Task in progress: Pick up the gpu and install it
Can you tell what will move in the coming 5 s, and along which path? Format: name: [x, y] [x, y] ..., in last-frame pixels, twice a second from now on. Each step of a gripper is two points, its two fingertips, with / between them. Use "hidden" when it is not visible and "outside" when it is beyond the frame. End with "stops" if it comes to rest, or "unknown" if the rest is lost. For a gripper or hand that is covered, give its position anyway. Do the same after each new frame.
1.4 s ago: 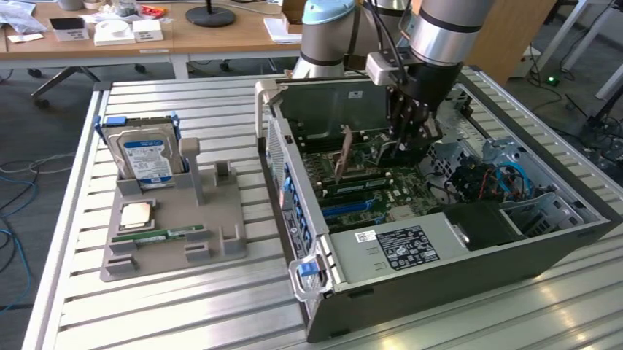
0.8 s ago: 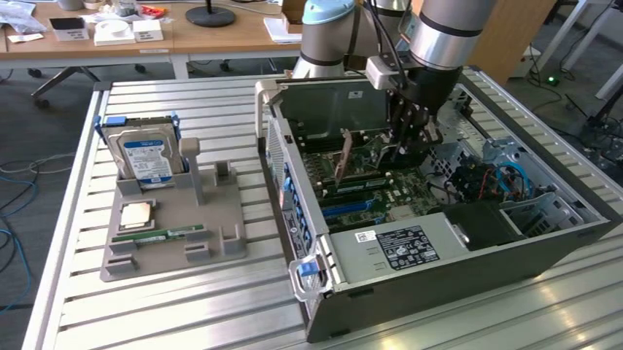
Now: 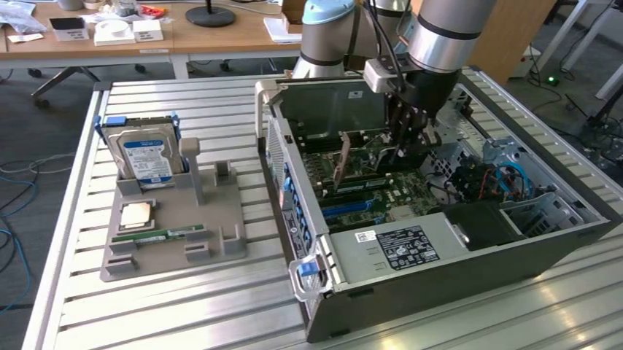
graphics card: [383, 157] [381, 157] [380, 158] [379, 158] [377, 161] [376, 163] [375, 165] [372, 166] [370, 167] stops
gripper: [391, 154]/[395, 161] [391, 154]/[395, 161] [389, 154]/[393, 161] [388, 155]/[392, 162] [387, 158]/[391, 165] [386, 160]/[390, 167] [385, 162]/[389, 169] [382, 163]/[386, 170] [380, 164]/[384, 171] stops

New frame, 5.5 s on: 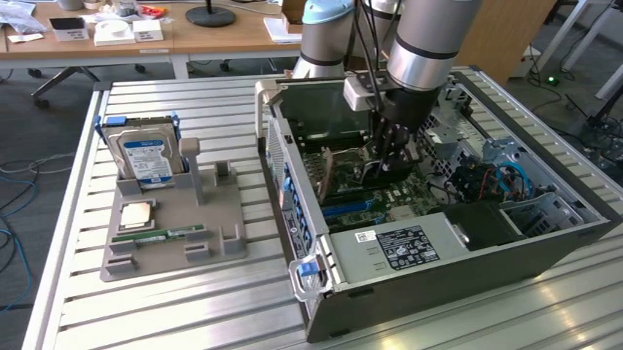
graphics card: [367, 171] [365, 173] [364, 175] [363, 177] [363, 178] [362, 179] [362, 180] [361, 180] stops
gripper: [377, 168]/[380, 175] [374, 170]/[378, 177] [373, 172]/[376, 179] [373, 172]/[376, 179] [372, 172]/[376, 179] [372, 174]/[376, 181] [371, 175]/[375, 182] stops

